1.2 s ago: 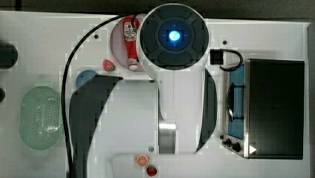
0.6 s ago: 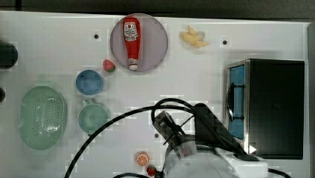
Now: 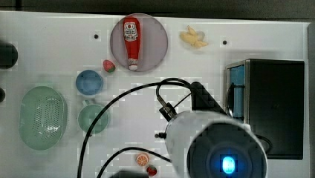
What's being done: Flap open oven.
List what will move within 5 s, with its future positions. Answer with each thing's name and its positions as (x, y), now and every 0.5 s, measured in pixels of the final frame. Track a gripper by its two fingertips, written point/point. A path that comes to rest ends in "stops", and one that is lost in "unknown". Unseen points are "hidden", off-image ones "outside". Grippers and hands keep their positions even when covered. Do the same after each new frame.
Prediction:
blue oven door with black handle: (236, 102) (236, 102) (236, 102) (236, 102) (236, 102) (236, 102) (235, 102) (226, 101) (218, 101) (212, 100) (209, 100)
gripper: (183, 132)/(175, 122) (200, 128)/(193, 120) (232, 112)/(223, 108) (248, 109)/(239, 107) (245, 107)/(237, 106) (245, 103)/(237, 102) (241, 101)/(232, 101) (228, 99)/(220, 100) (206, 100)/(199, 101) (196, 103)/(190, 103) (191, 104)/(186, 104)

